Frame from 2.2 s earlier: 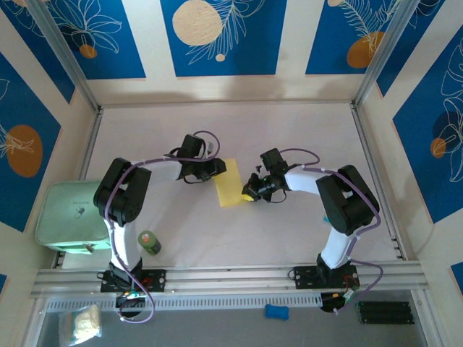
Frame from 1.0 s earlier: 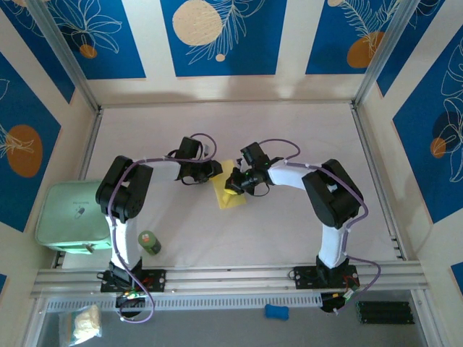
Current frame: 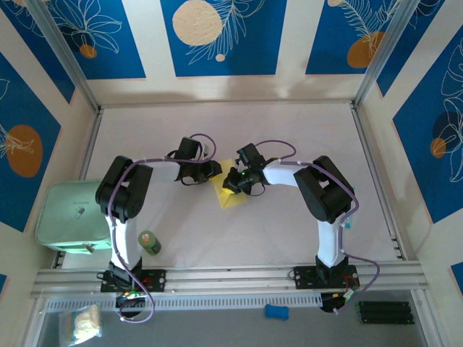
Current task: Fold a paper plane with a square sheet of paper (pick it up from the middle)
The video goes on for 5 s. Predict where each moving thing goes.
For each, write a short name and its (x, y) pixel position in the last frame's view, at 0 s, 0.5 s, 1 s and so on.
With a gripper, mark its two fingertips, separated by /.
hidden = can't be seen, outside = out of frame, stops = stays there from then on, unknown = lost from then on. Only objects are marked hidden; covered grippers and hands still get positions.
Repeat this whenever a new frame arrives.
robot's left gripper: (217, 175)/(221, 173) (217, 175)/(221, 173) (218, 175)/(222, 173) (218, 175)/(222, 173) (218, 175)/(222, 173) (215, 174)/(220, 171) (199, 167)/(205, 162) (208, 181)/(212, 177) (219, 184)/(220, 183) (221, 180)/(222, 180) (220, 183)/(220, 183)

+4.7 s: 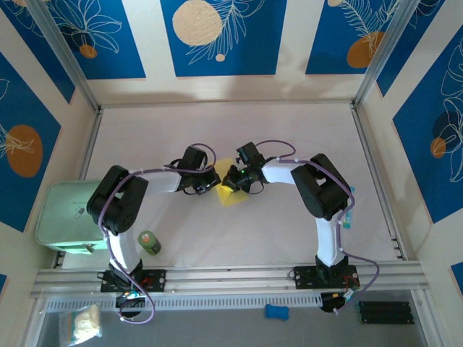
robot's left gripper: (220, 183)/(220, 183) (220, 184)/(220, 184) (219, 185)/(219, 185) (220, 184)/(221, 184) (222, 183)/(222, 183) (224, 194)/(226, 193) (227, 197)/(228, 196) (226, 199)/(227, 198) (222, 205)/(222, 204) (222, 196)/(223, 196) (223, 199)/(223, 199)

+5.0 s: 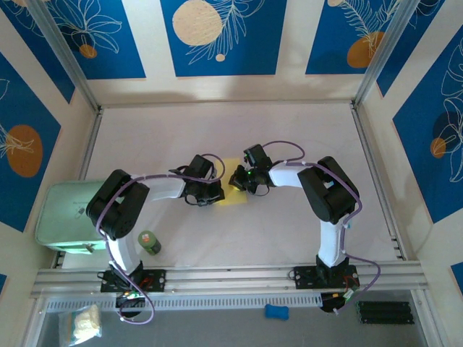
robot's left gripper: (223, 199)/(223, 199) (222, 200)/(223, 199) (222, 200)/(223, 199) (224, 197)/(224, 197) (223, 199)/(223, 199) (223, 199)/(223, 198) (223, 189)/(226, 188) (221, 185)/(222, 185) stops
robot's right gripper: (232, 185)/(232, 185) (232, 180)/(232, 180) (229, 188)/(229, 188) (229, 190)/(229, 190) (232, 187)/(232, 187) (250, 170)/(250, 170) (243, 177)/(247, 179) (239, 184)/(244, 188) (234, 184)/(239, 188) (232, 186)/(237, 189) (229, 185)/(233, 187)

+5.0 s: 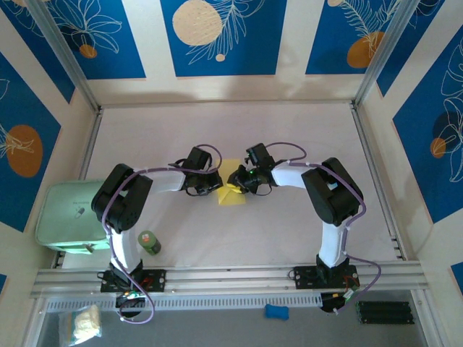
yellow sheet of paper: (231, 182) (231, 181) (228, 174) (226, 158) (225, 156) (224, 153) (217, 154) (211, 158) (214, 166) (218, 173) (220, 176)
robot's left gripper: (220, 186)/(221, 186) (219, 186)/(221, 185) (203, 176)/(216, 166) (213, 172)/(222, 160) (221, 167)/(225, 160) (222, 167)/(223, 164) (222, 167)/(222, 167) (205, 166)/(205, 166) (195, 170)/(195, 170) (222, 181)/(230, 183) (212, 167)/(228, 164)
robot's right gripper: (229, 185)/(232, 187) (229, 186)/(230, 187) (229, 174)/(229, 174) (228, 159)/(228, 159) (227, 156)/(227, 156) (228, 156)/(228, 157) (232, 160)/(235, 165) (259, 154)/(269, 163) (271, 157)/(283, 166) (282, 160)/(293, 170) (269, 160)/(280, 167)

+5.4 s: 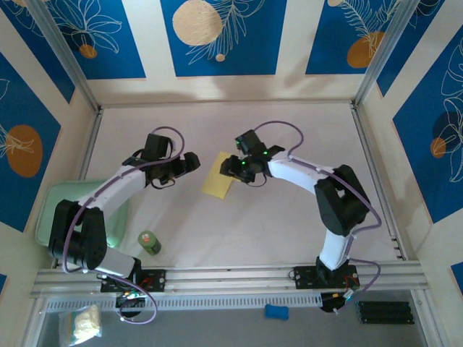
yellow sheet of paper: (220, 176) (223, 180) (225, 184) stops
robot's left gripper: (176, 174)/(197, 164) (175, 174)/(195, 163) (179, 173)/(198, 163) (187, 180)/(203, 168) (200, 194)/(214, 182) (208, 202)/(217, 196) (210, 209)/(217, 204) (212, 207)/(218, 204) (216, 206)/(221, 203) (219, 201)/(226, 198) (210, 200)/(219, 196)
robot's right gripper: (225, 172)/(235, 176) (213, 179)/(223, 182) (218, 191)/(228, 191) (225, 185)/(236, 184) (230, 185)/(237, 187) (231, 189)/(237, 191) stops

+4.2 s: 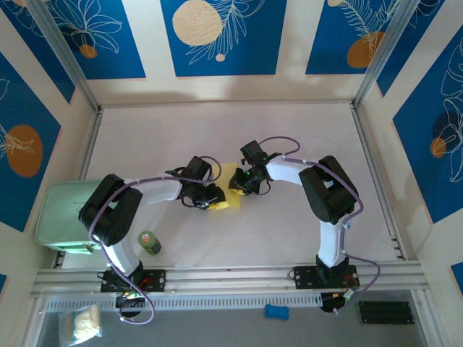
robot's left gripper: (218, 205)/(224, 202) (216, 199)/(224, 195) (209, 199)/(219, 196) (207, 202)/(217, 198) (210, 204)/(218, 199) (212, 207)/(220, 203) (218, 199)/(224, 195) (218, 193)/(221, 191) (221, 189)/(221, 189) stops
robot's right gripper: (233, 190)/(237, 191) (233, 189)/(237, 191) (233, 189)/(237, 190) (232, 194)/(237, 196) (235, 199)/(239, 200) (236, 199)/(239, 200) (236, 199)/(239, 200) (236, 199)/(239, 200) (233, 182)/(244, 182) (227, 203)/(236, 194) (221, 205)/(230, 192)

